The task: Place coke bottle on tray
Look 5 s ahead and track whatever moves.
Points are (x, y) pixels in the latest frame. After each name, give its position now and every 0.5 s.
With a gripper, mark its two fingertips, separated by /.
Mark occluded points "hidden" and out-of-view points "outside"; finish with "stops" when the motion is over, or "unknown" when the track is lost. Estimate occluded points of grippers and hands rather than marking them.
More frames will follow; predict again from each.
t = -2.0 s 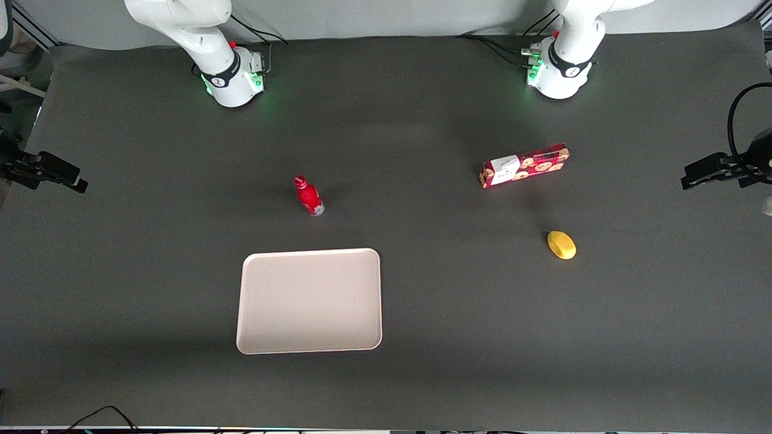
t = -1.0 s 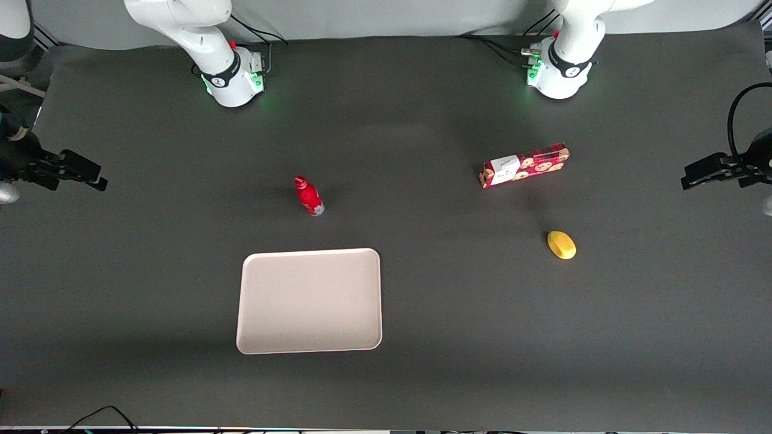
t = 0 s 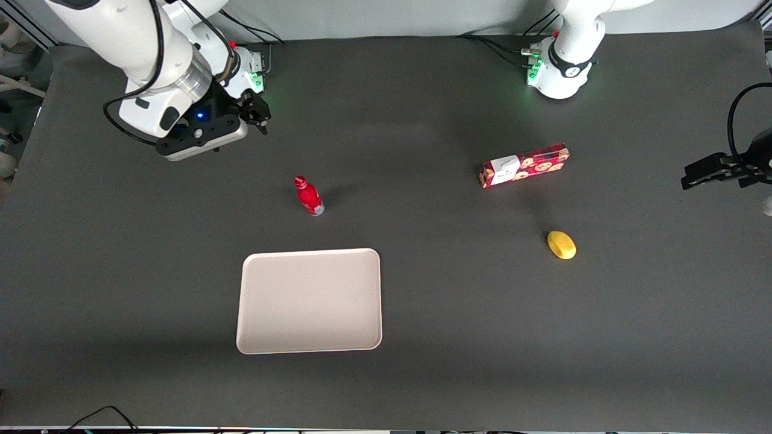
red coke bottle: (310, 197) (310, 197) (310, 197) (310, 197) (310, 197) (311, 197) (311, 198) (289, 169) (258, 181) (221, 232) (242, 275)
gripper: (220, 147)/(264, 131) (248, 168)/(288, 155) (274, 183)/(309, 172) (279, 187)/(312, 177) (286, 186)/(319, 175) (298, 184)/(310, 180) (299, 184)/(309, 180) (270, 148)/(283, 143) (241, 144)/(255, 139) (197, 215)/(211, 213) (223, 262)/(236, 260)

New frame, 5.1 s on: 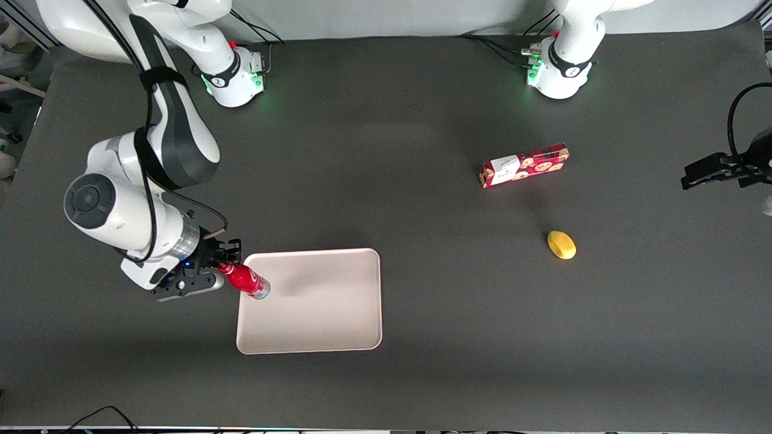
red coke bottle: (245, 280) (249, 293) (250, 300) stops
gripper: (226, 267)/(238, 264) (230, 283)/(242, 280) (230, 290)/(241, 286) (214, 292)/(247, 284) (207, 298)/(244, 288) (148, 254)/(190, 246) (109, 194)/(152, 191) (67, 206)/(104, 212) (54, 206)/(95, 211) (49, 187)/(91, 191) (48, 183)/(90, 188)

